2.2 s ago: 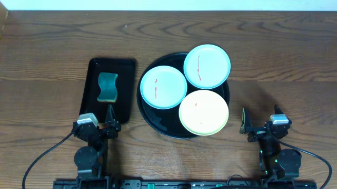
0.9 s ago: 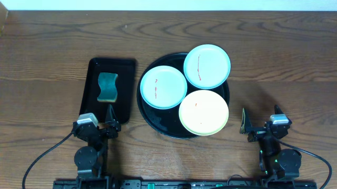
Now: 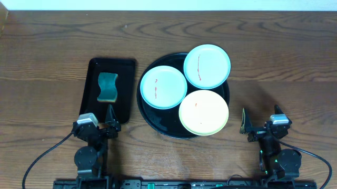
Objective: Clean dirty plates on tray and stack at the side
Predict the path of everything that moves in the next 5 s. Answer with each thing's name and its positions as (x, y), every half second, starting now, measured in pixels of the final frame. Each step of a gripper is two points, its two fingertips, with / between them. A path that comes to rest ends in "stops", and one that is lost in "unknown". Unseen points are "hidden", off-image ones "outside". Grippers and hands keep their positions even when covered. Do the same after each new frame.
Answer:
robot's left gripper: (89, 110)/(109, 106) (97, 109)/(116, 107) (91, 91)/(113, 88) (84, 76)/(109, 72) (87, 65)/(110, 62) (75, 64)/(99, 61) (75, 63)/(98, 59) (81, 63)/(102, 60) (93, 75)/(108, 74) (98, 87)/(112, 86) (103, 90)/(118, 89)
robot's right gripper: (244, 108)/(273, 105) (233, 113)/(259, 105) (234, 96)/(260, 84) (225, 70)/(248, 66) (207, 57)/(225, 52) (182, 76)/(194, 77) (180, 91)/(186, 92) (185, 87)/(185, 87) stops

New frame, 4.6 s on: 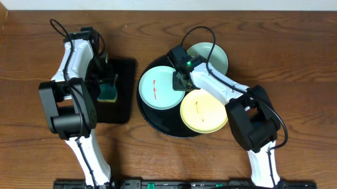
green and yellow sponge: (107, 87) (107, 87) (108, 87) (109, 76) (132, 75) (141, 80) (148, 81) (155, 84) (161, 87) (159, 87) (156, 86)
robot's left gripper: (97, 87)/(112, 86) (104, 91)/(117, 90) (110, 90)/(112, 90) (108, 79)/(110, 78) (133, 76)/(135, 76) (141, 83)/(143, 83) (146, 82)/(148, 81) (146, 83)/(148, 83) (161, 85)/(163, 85) (148, 70)/(149, 70) (158, 87)/(160, 88)

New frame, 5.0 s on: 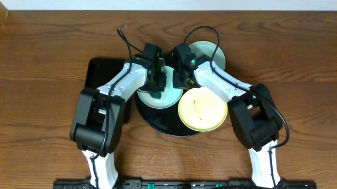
green and yellow sponge: (156, 86) (154, 83) (153, 81) (157, 84) (160, 87) (161, 86) (152, 72) (137, 68) (119, 69) stops
light blue plate: (160, 87) (160, 87) (160, 86) (160, 87) (160, 87) (160, 88) (160, 87) (159, 87) (159, 86) (164, 75) (168, 65)
robot's left gripper: (158, 87)/(160, 88) (153, 69)/(154, 69) (157, 87)/(158, 87) (162, 72)/(163, 72) (146, 88)/(147, 88) (168, 85)/(169, 86) (147, 73)/(148, 73) (131, 67)/(133, 67) (117, 68)/(119, 67) stops
robot's right gripper: (182, 85)/(182, 85) (182, 85)/(182, 85) (182, 85)/(182, 85) (182, 85)/(182, 85) (181, 85)/(181, 85) (181, 85)/(181, 85) (181, 85)/(181, 85) (181, 85)/(181, 85) (178, 79)/(178, 79) (182, 69)/(182, 69) (183, 64)/(183, 64)

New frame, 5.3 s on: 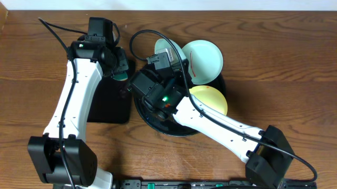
light blue plate: (171, 59) (166, 66) (179, 70) (241, 65) (247, 79) (251, 88) stops
yellow plate: (203, 108) (203, 108) (203, 108) (203, 108) (203, 108) (203, 108) (203, 108) (203, 108) (193, 107) (180, 105) (170, 105)
robot's right gripper: (187, 61)/(187, 61) (182, 67)/(182, 67) (205, 62)/(205, 62) (268, 69)/(268, 69) (271, 94)/(271, 94) (274, 97)/(280, 101) (255, 89)/(261, 93) (226, 97)/(234, 98) (217, 107)/(223, 106) (216, 108)/(216, 108) (189, 95)/(189, 95)

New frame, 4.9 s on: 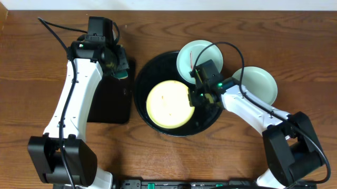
green and yellow sponge: (121, 66) (121, 66) (121, 66) (137, 72) (157, 79) (168, 79) (172, 75) (178, 73) (181, 73) (177, 78) (176, 77)
robot's left gripper: (118, 65)/(119, 64) (118, 64)/(119, 64) (118, 65)/(120, 64) (133, 70)/(134, 70) (159, 85)/(161, 85) (171, 80)/(172, 80) (173, 79)/(174, 78) (179, 76)/(180, 76) (182, 76)/(183, 76) (178, 81)/(179, 81) (176, 79)/(178, 79)
robot's right gripper: (192, 98)/(192, 98) (191, 101)/(192, 101) (188, 107)/(193, 108) (189, 110)/(189, 110) stops

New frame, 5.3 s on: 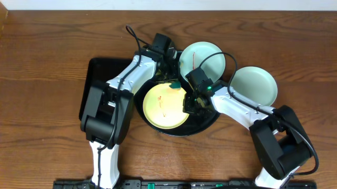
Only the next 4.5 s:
green and yellow sponge: (175, 76) (153, 74) (144, 88) (152, 99) (163, 103) (167, 100) (157, 96) (156, 93) (154, 90) (124, 79)
robot's left gripper: (176, 78)/(177, 77) (147, 64)/(149, 64) (139, 95)/(141, 95) (157, 97)/(159, 97) (166, 109)/(167, 109) (164, 98)/(166, 98) (157, 101)/(158, 101) (175, 106)/(176, 107) (150, 89)/(152, 89) (120, 74)/(122, 73)

